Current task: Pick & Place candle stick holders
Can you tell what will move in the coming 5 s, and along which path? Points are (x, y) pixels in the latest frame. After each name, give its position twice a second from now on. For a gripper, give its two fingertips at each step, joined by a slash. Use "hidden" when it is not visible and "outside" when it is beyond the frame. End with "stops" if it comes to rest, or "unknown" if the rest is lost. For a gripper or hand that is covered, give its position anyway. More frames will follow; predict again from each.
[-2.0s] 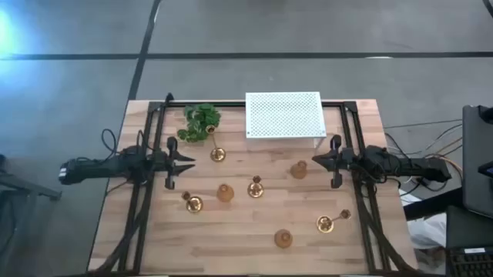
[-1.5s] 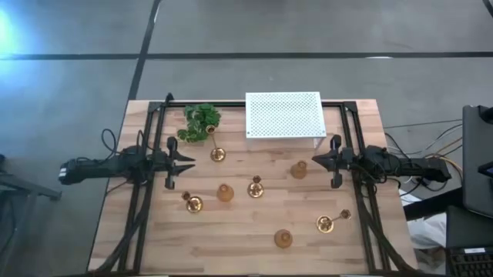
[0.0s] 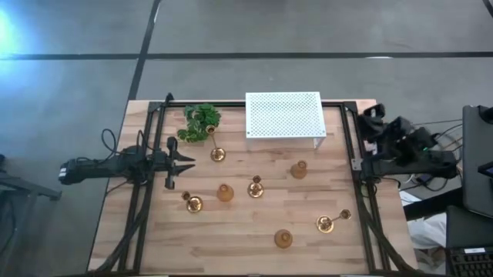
robot's right gripper: (356, 115)/(356, 115) (313, 135)/(313, 135) (284, 142)/(284, 142) (326, 163)/(326, 163) (328, 186)/(328, 186) (326, 213)/(326, 213) (336, 249)/(336, 249) (339, 246)/(339, 246) (339, 245)/(339, 245) (341, 232)/(341, 232) (352, 215)/(352, 215)

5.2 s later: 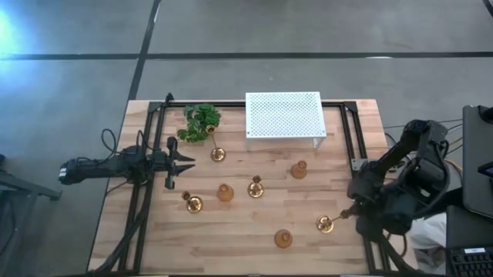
tall gold candlestick holder: (332, 221) (332, 221) (332, 221) (332, 221) (332, 221) (330, 219) (327, 215) (323, 211) (318, 205) (308, 199) (296, 194)
robot's left gripper: (196, 162)/(196, 167) (196, 162)/(196, 167) (196, 162)/(196, 167) (196, 162)/(196, 167) (196, 162)/(196, 167) (196, 162)/(196, 167) (196, 162)/(196, 167) (196, 162)/(196, 167) (191, 153)/(190, 156) (184, 142)/(183, 145) (214, 148)/(213, 152)
robot's right gripper: (349, 213)/(349, 213) (351, 209)/(351, 204) (350, 215)/(350, 207) (346, 214)/(346, 207) (345, 215)/(346, 208) (347, 214)/(348, 209) (348, 211)/(348, 211) (342, 207)/(342, 207) (335, 197)/(335, 197) (333, 194)/(333, 194) (332, 194)/(332, 194)

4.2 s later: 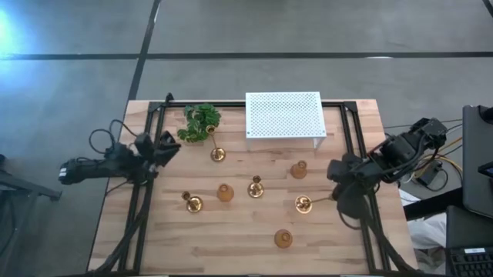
tall gold candlestick holder: (316, 202) (303, 197) (291, 192) (279, 188) (264, 181) (256, 177) (254, 174) (255, 169) (260, 148) (267, 102) (272, 70)
robot's left gripper: (184, 146)/(183, 149) (198, 144)/(198, 148) (225, 154)/(224, 159) (246, 168)/(245, 173) (257, 175)/(255, 179) (258, 176)/(256, 181) (258, 177)/(257, 178) (259, 173)/(258, 173) (266, 144)/(266, 145) (267, 81)/(267, 82) (275, 71)/(275, 72)
robot's right gripper: (333, 195)/(333, 195) (332, 194)/(332, 194) (327, 190)/(327, 190) (304, 179)/(304, 179) (288, 169)/(288, 169) (279, 169)/(279, 169) (278, 167)/(277, 167) (281, 163)/(281, 158) (311, 158)/(311, 149) (328, 167)/(328, 163) (326, 167)/(326, 167)

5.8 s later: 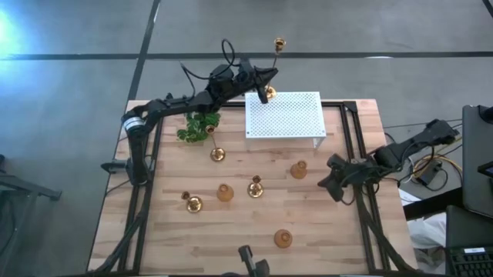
tall gold candlestick holder: (273, 68) (265, 73) (260, 75) (260, 78) (257, 77) (254, 78) stops
robot's left gripper: (276, 70)/(276, 70) (263, 69)/(264, 69) (263, 75)/(264, 75) (262, 75)/(262, 76) (262, 77)/(262, 78) (259, 80)/(259, 80) (259, 81)/(260, 82) (259, 82)/(260, 83) (258, 80)/(260, 84) (258, 78)/(260, 83) (252, 80)/(255, 85)
robot's right gripper: (318, 186)/(318, 186) (316, 188)/(316, 188) (316, 193)/(316, 193) stops

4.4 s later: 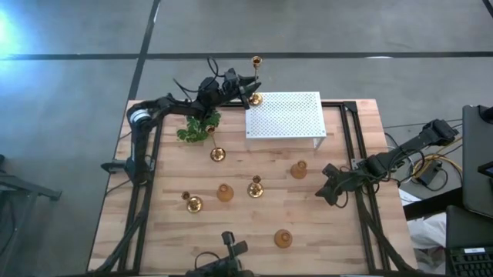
tall gold candlestick holder: (216, 145) (216, 145) (216, 145) (216, 145) (216, 145) (216, 145) (216, 145) (216, 145) (215, 135) (219, 121) (242, 119)
robot's left gripper: (258, 78)/(260, 83) (254, 79)/(257, 85) (242, 85)/(244, 91) (217, 91)/(219, 97) (200, 125)/(202, 131) (201, 147)/(203, 153) (211, 142)/(214, 147) (216, 135)/(219, 139) (219, 131)/(219, 131) (217, 106)/(217, 107) (247, 106)/(247, 107)
robot's right gripper: (315, 195)/(315, 195) (315, 195)/(315, 195) (315, 195)/(315, 195) (315, 195)/(315, 195) (315, 195)/(315, 195) (315, 195)/(315, 195) (315, 195)/(315, 195) (315, 195)/(315, 195) (315, 195)/(315, 195) (313, 193)/(313, 193) (314, 155)/(314, 155)

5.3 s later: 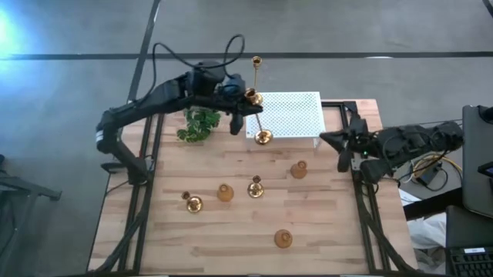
tall gold candlestick holder: (258, 118) (270, 119) (268, 121) (267, 121) (267, 121) (276, 118) (302, 106) (320, 94) (317, 81) (316, 75) (316, 77)
robot's left gripper: (262, 109)/(262, 109) (273, 111)/(273, 112) (272, 113)/(272, 114) (272, 114)/(272, 115) (272, 114)/(272, 115) (270, 108)/(270, 113) (256, 93)/(256, 101) (223, 78)/(226, 85) (217, 80)/(221, 87) stops
robot's right gripper: (319, 135)/(319, 135) (297, 125)/(301, 119) (270, 127)/(277, 116) (265, 120)/(270, 114) (264, 118)/(264, 118) (277, 113)/(277, 113) (312, 103)/(312, 103) (322, 88)/(322, 88) (316, 76)/(316, 76) (315, 70)/(315, 70) (314, 72)/(314, 72)

